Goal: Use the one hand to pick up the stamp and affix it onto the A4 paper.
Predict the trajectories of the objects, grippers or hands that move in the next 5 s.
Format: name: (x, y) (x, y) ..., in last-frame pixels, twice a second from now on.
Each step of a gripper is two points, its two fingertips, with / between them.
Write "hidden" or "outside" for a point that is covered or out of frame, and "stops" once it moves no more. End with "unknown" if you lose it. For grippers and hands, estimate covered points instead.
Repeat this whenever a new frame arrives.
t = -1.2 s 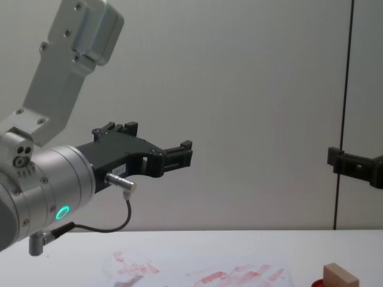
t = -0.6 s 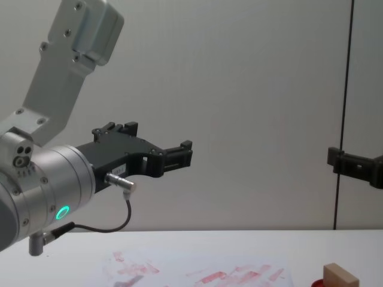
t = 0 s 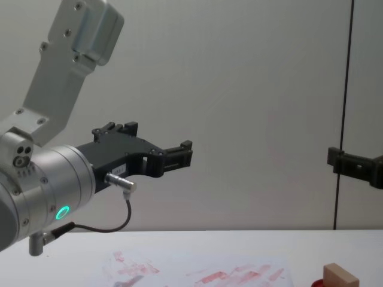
wooden block stamp: (341, 279) (341, 279) (341, 279) (341, 279) (341, 279) (341, 279) (337, 273) (311, 245) (264, 228) (229, 257) (217, 279)
right gripper: (332, 155)/(382, 143) (335, 181)/(382, 168) (334, 212)/(381, 197) (318, 255)/(371, 238) (313, 277)/(362, 258) (317, 282)/(353, 268) (321, 274)/(343, 266) (298, 244)/(318, 237) (254, 227)/(272, 221) (219, 258)/(237, 251) (206, 281)/(224, 276)

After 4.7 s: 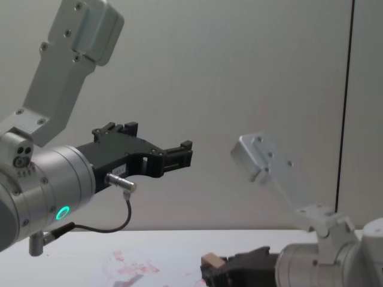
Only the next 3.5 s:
wooden block stamp: (215, 269) (218, 286) (220, 265) (284, 234) (333, 232) (348, 252) (344, 270) (341, 277)
right gripper: (205, 271)/(223, 263) (207, 286)/(226, 285) (209, 265)/(227, 258) (273, 233)/(292, 228) (320, 232)/(341, 226) (335, 253)/(355, 247) (328, 269)/(353, 259) (317, 278)/(357, 261)

